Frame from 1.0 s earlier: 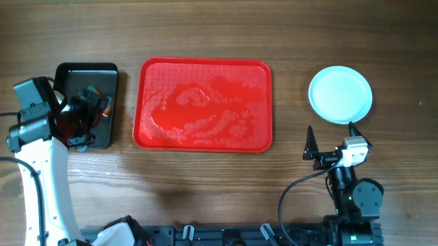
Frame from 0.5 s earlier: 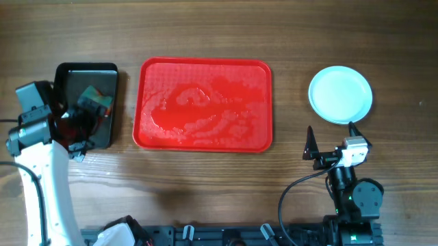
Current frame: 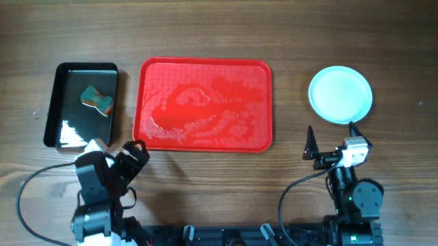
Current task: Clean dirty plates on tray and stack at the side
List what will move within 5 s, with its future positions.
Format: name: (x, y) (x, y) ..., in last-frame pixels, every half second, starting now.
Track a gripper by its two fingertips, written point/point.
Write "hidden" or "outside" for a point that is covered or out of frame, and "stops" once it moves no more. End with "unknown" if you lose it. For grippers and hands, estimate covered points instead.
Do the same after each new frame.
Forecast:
robot's left gripper: (122, 164)/(141, 143) (129, 144)/(155, 135) (129, 135)/(157, 132) (123, 131)/(155, 133) (118, 130)/(153, 132) stops

